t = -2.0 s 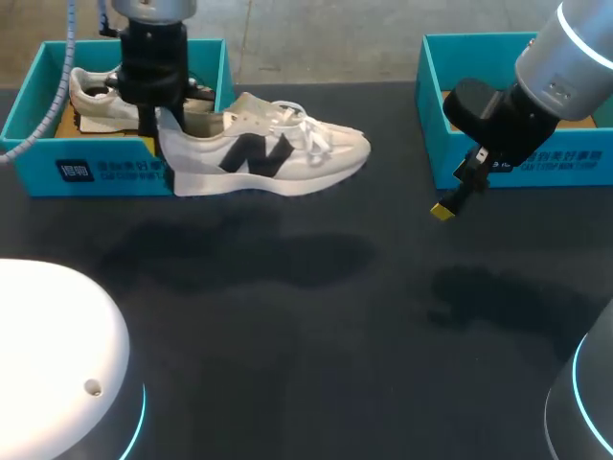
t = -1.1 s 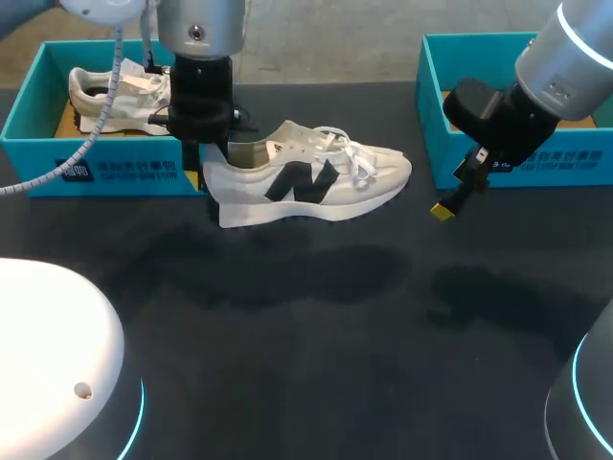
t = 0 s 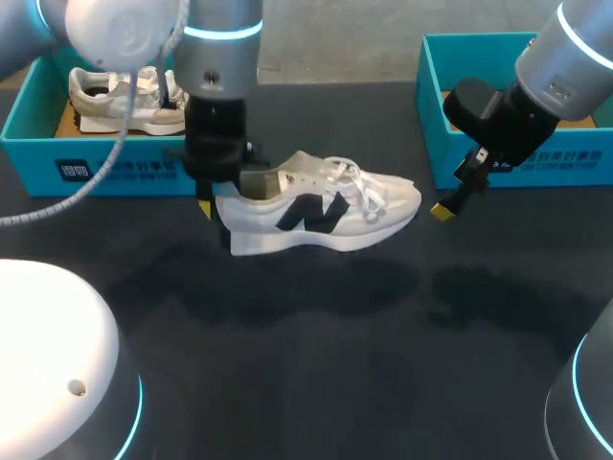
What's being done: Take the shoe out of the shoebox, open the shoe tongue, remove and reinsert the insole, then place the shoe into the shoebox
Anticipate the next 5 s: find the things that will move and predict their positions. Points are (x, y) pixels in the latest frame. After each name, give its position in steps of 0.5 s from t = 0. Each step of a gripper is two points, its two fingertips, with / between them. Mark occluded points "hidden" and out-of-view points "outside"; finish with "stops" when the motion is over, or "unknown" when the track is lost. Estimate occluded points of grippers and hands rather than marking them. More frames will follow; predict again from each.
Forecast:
white sneaker with black logo: (314, 207) (328, 254) (328, 273) (326, 277) (325, 280) stops
black insole with white logo: hidden (327, 262) (327, 279) (326, 282) stops
robot's left gripper: (223, 216)/(212, 216) (238, 255)/(229, 254) (243, 273)/(234, 272) (244, 285)/(231, 284) (272, 273)/(221, 274) (268, 250)/(216, 264) (237, 245)/(188, 274) (206, 261)/(162, 297) (203, 262)/(162, 301) (177, 237)/(145, 282) (139, 237)/(120, 283)

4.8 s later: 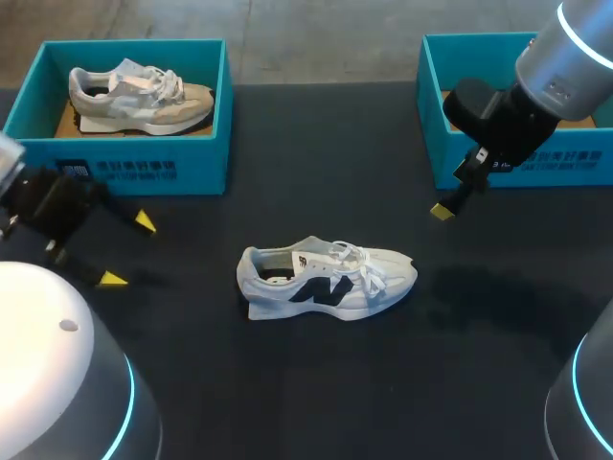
robot's left gripper: (151, 235)/(127, 281) (130, 244)/(117, 288) (126, 255)/(115, 298) (127, 256)/(116, 298) (127, 255)/(116, 297) (157, 243)/(154, 286) (203, 247)/(198, 288) (235, 264)/(231, 305) (246, 265)/(247, 306) (262, 267)/(264, 308) (271, 269)/(273, 308)

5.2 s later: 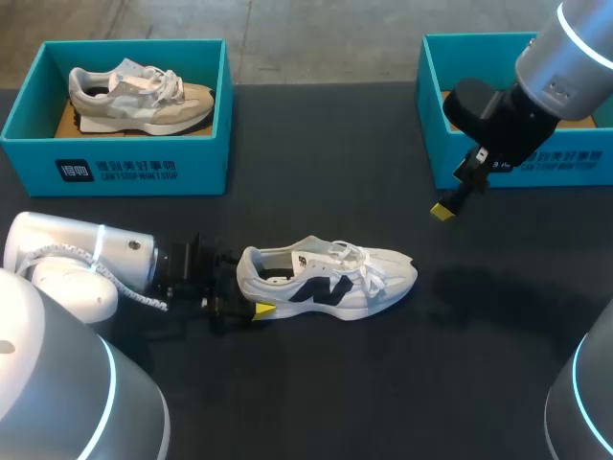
robot's right gripper: (439, 215)/(457, 181) (439, 215)/(457, 181) (420, 210)/(449, 182) (353, 207)/(402, 190) (299, 212)/(356, 204) (254, 227)/(313, 221) (242, 254)/(298, 242) (247, 255)/(303, 242) (249, 253)/(305, 241) (270, 248)/(323, 237) (278, 264)/(328, 252)

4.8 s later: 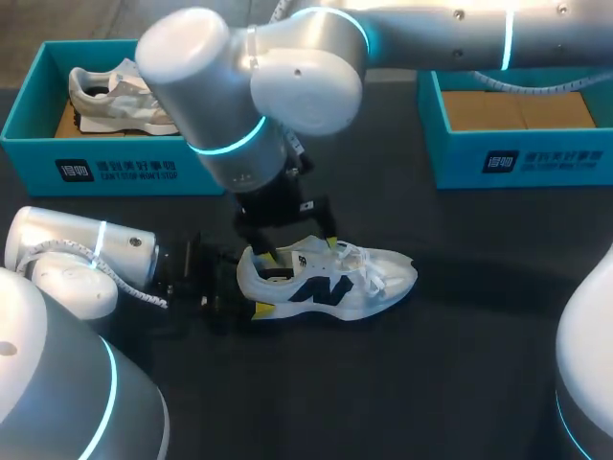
robot's right gripper: (278, 259)/(329, 247) (290, 269)/(337, 256) (296, 273)/(341, 259) (306, 273)/(349, 257) (321, 268)/(363, 251) (320, 256)/(366, 242) (321, 241)/(371, 231) (335, 240)/(358, 238) (345, 241)/(347, 241) (373, 242)/(374, 242) (399, 248)/(400, 248)

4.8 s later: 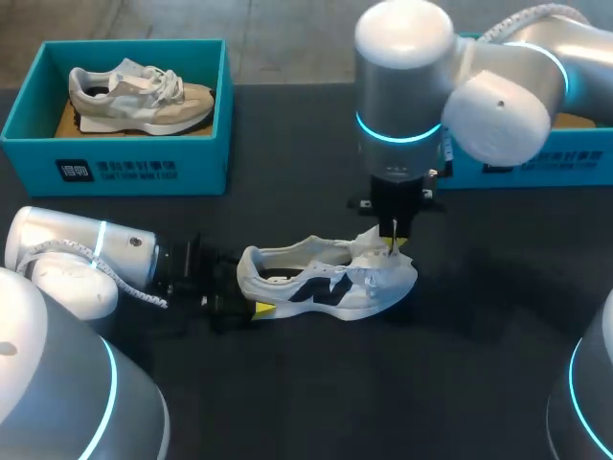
robot's right gripper: (392, 243)/(394, 243) (407, 258)/(408, 258) (403, 261)/(422, 263) (392, 236)/(422, 238) (368, 203)/(408, 200) (332, 190)/(374, 171) (322, 185)/(325, 181) (319, 213)/(319, 213) (311, 240)/(311, 240) stops

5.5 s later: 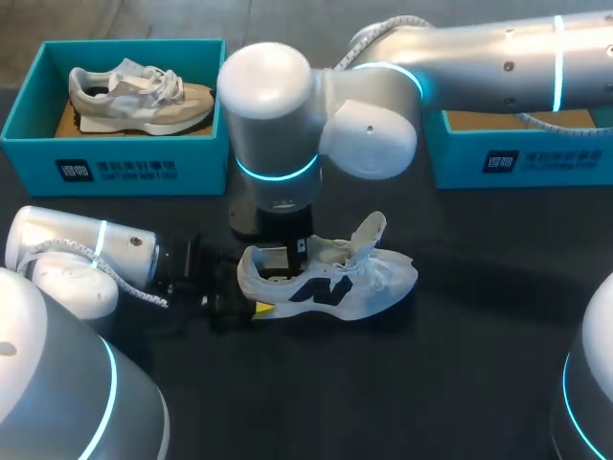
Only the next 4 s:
black insole with white logo: (325, 286) (325, 285) (325, 285) (325, 285) (325, 285) (326, 282) (327, 274) (328, 263) (311, 257)
robot's right gripper: (299, 260)/(299, 260) (311, 274)/(311, 274) (311, 276)/(310, 263) (310, 286)/(308, 269) (310, 286)/(310, 285) (314, 284)/(314, 283) (316, 263)/(316, 263) (323, 245)/(322, 245) (303, 238)/(303, 238)

